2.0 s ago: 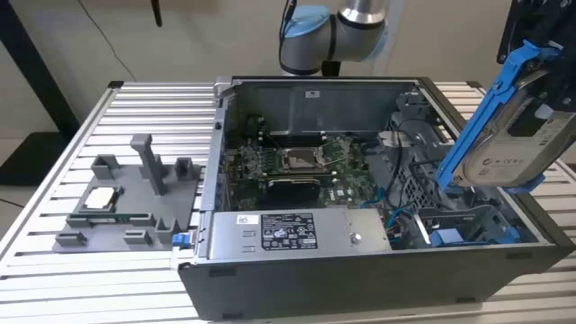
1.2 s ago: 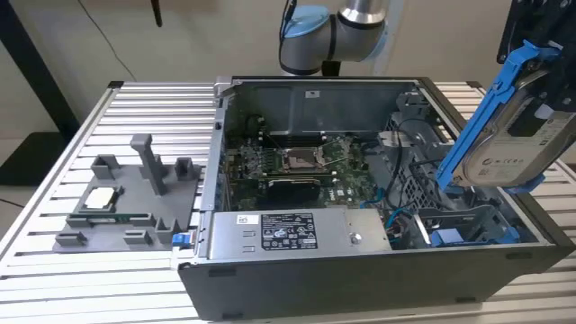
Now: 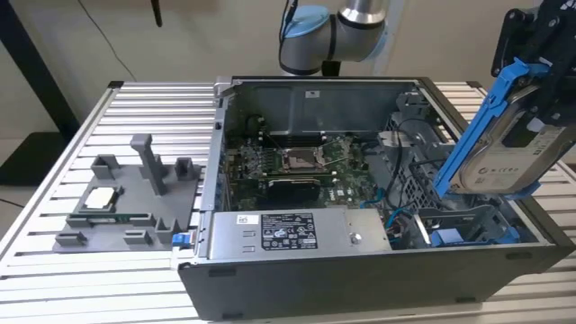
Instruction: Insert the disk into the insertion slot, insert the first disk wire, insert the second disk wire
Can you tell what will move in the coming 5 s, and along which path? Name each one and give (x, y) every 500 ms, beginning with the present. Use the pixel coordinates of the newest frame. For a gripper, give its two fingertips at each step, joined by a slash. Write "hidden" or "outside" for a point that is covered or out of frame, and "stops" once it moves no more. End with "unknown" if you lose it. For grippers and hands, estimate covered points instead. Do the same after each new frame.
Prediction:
hard disk in blue caddy: (518, 133) (515, 140) (509, 147) (503, 154) (499, 160) (495, 166) (492, 172) (488, 177) stops
gripper: (498, 128)/(512, 143) (494, 135)/(507, 150) (489, 142)/(502, 156) (485, 148)/(497, 163) (481, 155)/(493, 170) (478, 161)/(489, 176) (475, 165)/(486, 180) (475, 169)/(486, 184) (473, 174)/(484, 189) (471, 177)/(482, 192) (474, 173)/(484, 188)

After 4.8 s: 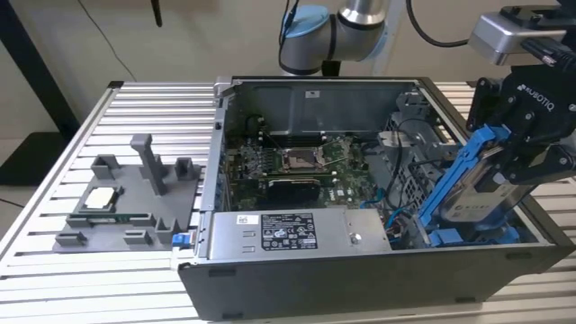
hard disk in blue caddy: (487, 181) (489, 180) (489, 179) (489, 181) (484, 185) (479, 189) (477, 191) (474, 193) (463, 219) (454, 239) (454, 239)
gripper: (472, 175)/(483, 190) (475, 171)/(486, 186) (480, 172)/(491, 187) (478, 173)/(489, 188) (472, 178)/(482, 193) (464, 182)/(474, 197) (462, 183)/(471, 198) (461, 183)/(471, 198) (461, 178)/(474, 198) (465, 172)/(479, 192) (462, 167)/(476, 187)

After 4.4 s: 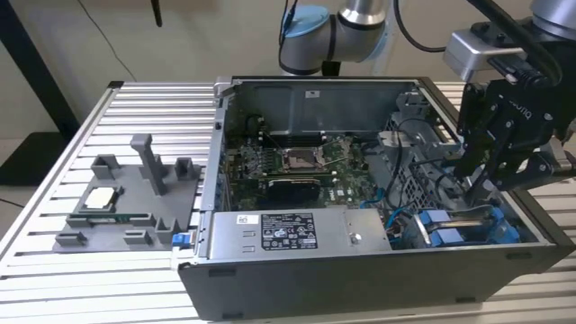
gripper: (464, 173)/(478, 193) (462, 169)/(476, 188) (461, 163)/(475, 182) (458, 159)/(471, 178) (454, 158)/(467, 177) (450, 154)/(461, 173) (447, 153)/(458, 172) stops

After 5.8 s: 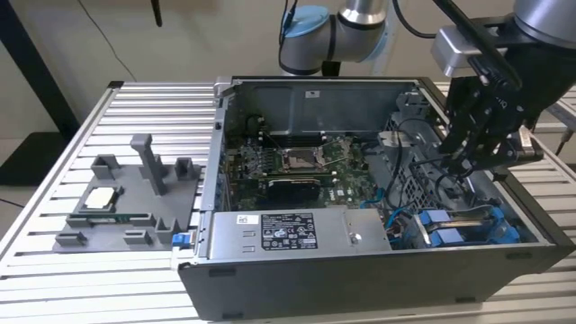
black disk wire: (443, 161) (443, 161) (443, 162) (443, 162) (443, 162) (443, 162) (443, 164) (444, 166) (444, 170) (445, 174) (445, 177)
gripper: (447, 152)/(457, 171) (448, 151)/(457, 170) (450, 156)/(454, 165) (450, 158)/(453, 164) (450, 158)/(453, 164) (450, 158)/(453, 164) (452, 161)/(455, 167) (455, 167)/(458, 173) (459, 174)/(463, 179) (463, 180)/(467, 186) (467, 186)/(471, 191)

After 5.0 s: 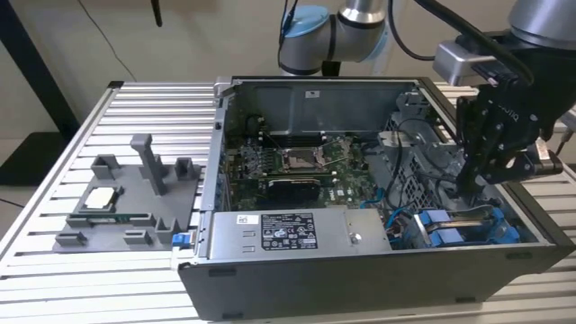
gripper: (467, 186)/(471, 191) (469, 189)/(473, 195) (470, 192)/(474, 197) (468, 187)/(472, 193) (471, 189)/(474, 195) (473, 192)/(477, 197) (476, 195)/(480, 200) stops

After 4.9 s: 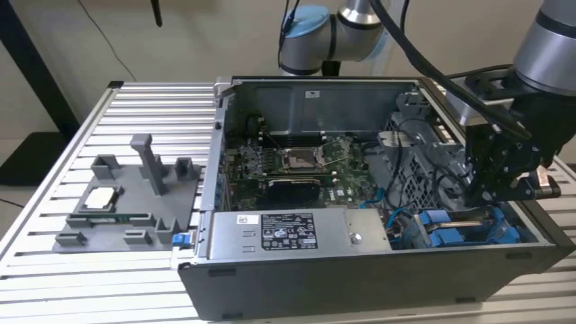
gripper: (475, 197)/(479, 203) (477, 199)/(481, 204) (479, 202)/(483, 207) (478, 203)/(482, 209) (478, 204)/(482, 210) (478, 205)/(482, 210) (478, 206)/(482, 211) (476, 207)/(481, 215) (477, 198)/(487, 213) (484, 188)/(495, 203) (488, 180)/(499, 194)

